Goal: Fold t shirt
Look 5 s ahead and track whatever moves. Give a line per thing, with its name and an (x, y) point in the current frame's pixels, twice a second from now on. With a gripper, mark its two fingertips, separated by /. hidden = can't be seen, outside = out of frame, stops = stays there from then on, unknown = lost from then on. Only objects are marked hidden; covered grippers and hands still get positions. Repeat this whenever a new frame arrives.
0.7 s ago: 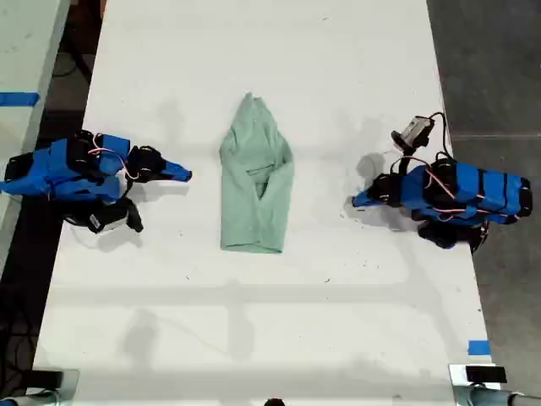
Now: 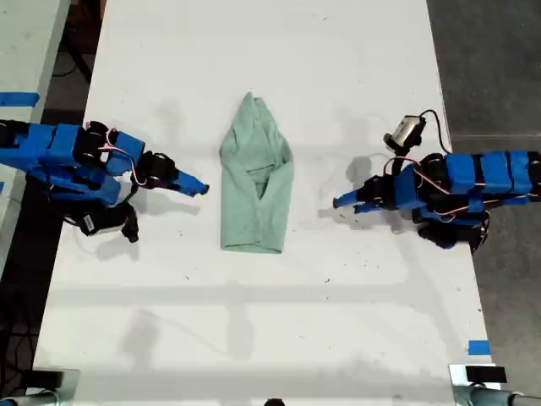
green t-shirt: (256, 180) (255, 181) (254, 183) (254, 179) (254, 169) (254, 161) stops
robot's left gripper: (202, 191)/(205, 189) (231, 228)/(243, 229) (236, 240)/(236, 240) (237, 246)/(238, 246) (230, 151)/(232, 150) (177, 68)/(179, 66) (165, 159)/(165, 159) (186, 205)/(190, 203) stops
robot's right gripper: (354, 207)/(368, 213) (302, 223)/(322, 225) (279, 230)/(293, 230) (274, 234)/(275, 234) (274, 148)/(280, 150) (344, 91)/(353, 97) (354, 179)/(355, 179) (360, 213)/(364, 214) stops

